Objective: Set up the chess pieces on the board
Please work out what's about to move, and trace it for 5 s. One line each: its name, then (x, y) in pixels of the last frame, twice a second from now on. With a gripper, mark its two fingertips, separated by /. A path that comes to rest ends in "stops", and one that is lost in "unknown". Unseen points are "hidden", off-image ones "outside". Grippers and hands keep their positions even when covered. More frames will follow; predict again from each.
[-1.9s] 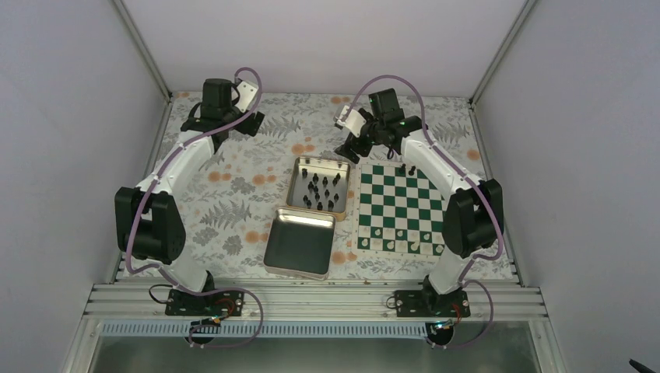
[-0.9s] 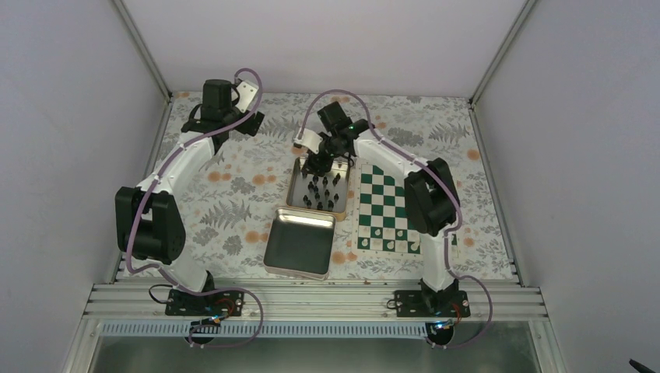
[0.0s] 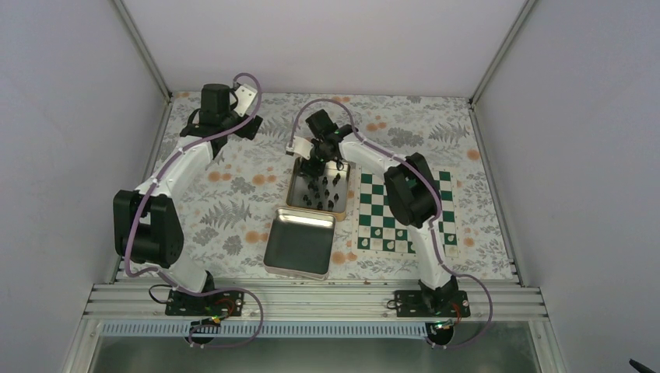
black chess piece: (304, 173) hidden hidden hidden hidden hidden hidden (377, 169) stops
robot's right gripper: (299, 176)/(304, 161) (298, 174)/(303, 163) (301, 174)/(303, 168) (302, 171)/(303, 170) (312, 150)/(312, 149) (367, 156)/(367, 155) (372, 165)/(372, 164) (375, 167)/(376, 166) (376, 166)/(377, 165) (374, 170)/(378, 165) (355, 145)/(360, 138)

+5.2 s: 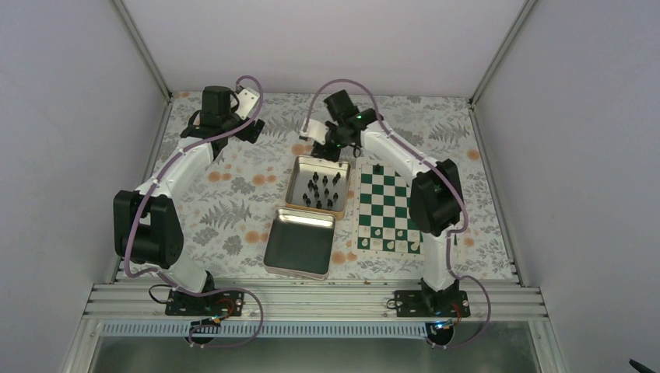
black chess piece: (316, 178) (316, 178) (316, 178) (316, 178) (316, 173) hidden hidden (390, 168) stops
robot's right gripper: (315, 155)/(317, 147) (312, 172)/(314, 165) (314, 177)/(316, 170) (315, 174)/(316, 173) (324, 156)/(324, 155) (380, 157)/(380, 156) (389, 163)/(390, 162) stops

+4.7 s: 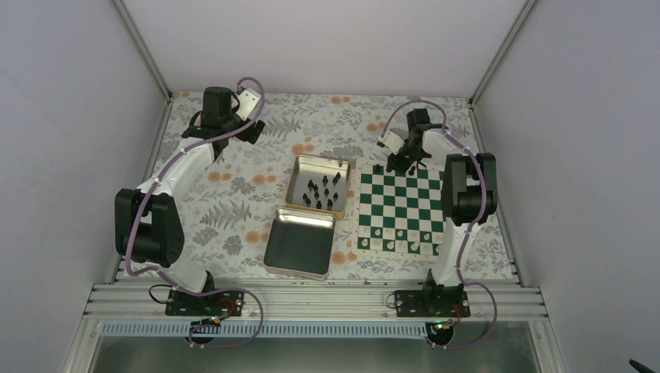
black chess piece: (310, 184) (310, 184) (310, 184) (310, 184) (310, 184) (310, 184) (310, 184) (310, 184) hidden hidden (425, 168)
robot's right gripper: (390, 167)/(390, 166) (389, 169)/(391, 166) (388, 166)/(392, 162) (338, 151)/(341, 144) (312, 178)/(314, 171) (311, 182)/(312, 176) (308, 185)/(309, 180) (308, 182)/(308, 181) (343, 139)/(343, 138) (418, 159)/(419, 159) (428, 163)/(429, 163)

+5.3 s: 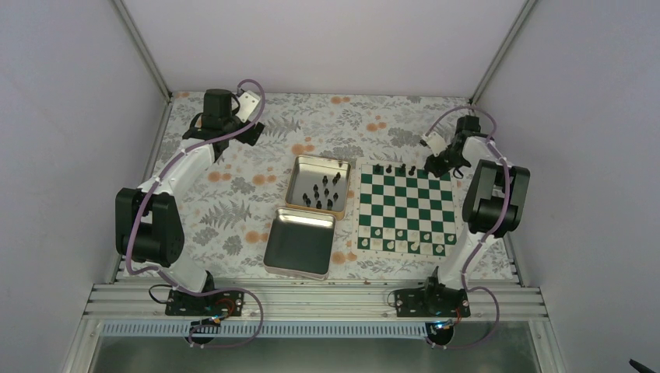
robot's right gripper: (426, 168)/(427, 168) (423, 170)/(424, 170) (421, 171)/(426, 168) (402, 141)/(407, 135) (331, 160)/(333, 152) (327, 174)/(329, 166) (324, 179)/(327, 172) (324, 180)/(326, 174) (325, 178)/(325, 177) (338, 149)/(338, 147) (370, 150)/(371, 148)

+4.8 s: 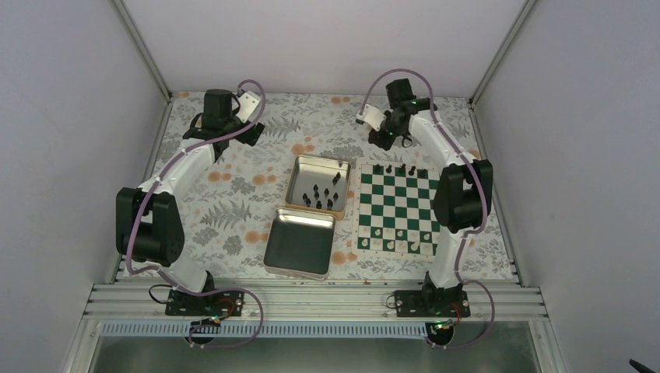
robot's right gripper: (369, 141)/(370, 139) (368, 162)/(369, 160) (367, 167)/(368, 166) (364, 168)/(365, 166) (365, 169)/(366, 166) (361, 165)/(363, 160) (326, 170)/(328, 163) (328, 190)/(329, 183) (329, 204)/(330, 198) stops

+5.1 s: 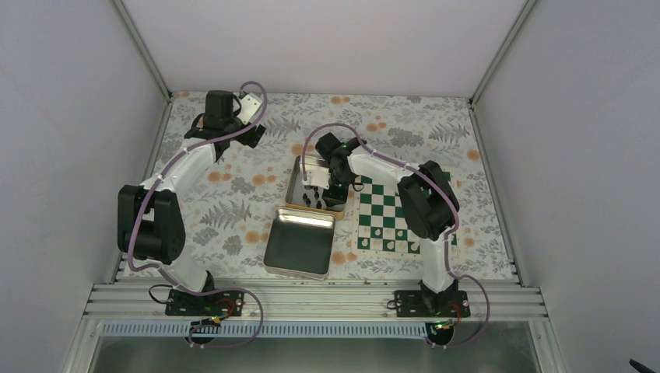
black chess piece: (330, 204) (330, 204) hidden hidden (437, 172) (435, 173) (434, 173) (434, 173) hidden hidden hidden
robot's right gripper: (329, 205)/(330, 199) (329, 202)/(329, 201) (349, 164)/(350, 163) (425, 155)/(426, 154) (439, 169)/(440, 168) (436, 172)/(437, 171) (434, 174)/(437, 172) (434, 165)/(441, 161) (359, 145)/(364, 136) (328, 179)/(330, 171) (323, 202)/(323, 193)

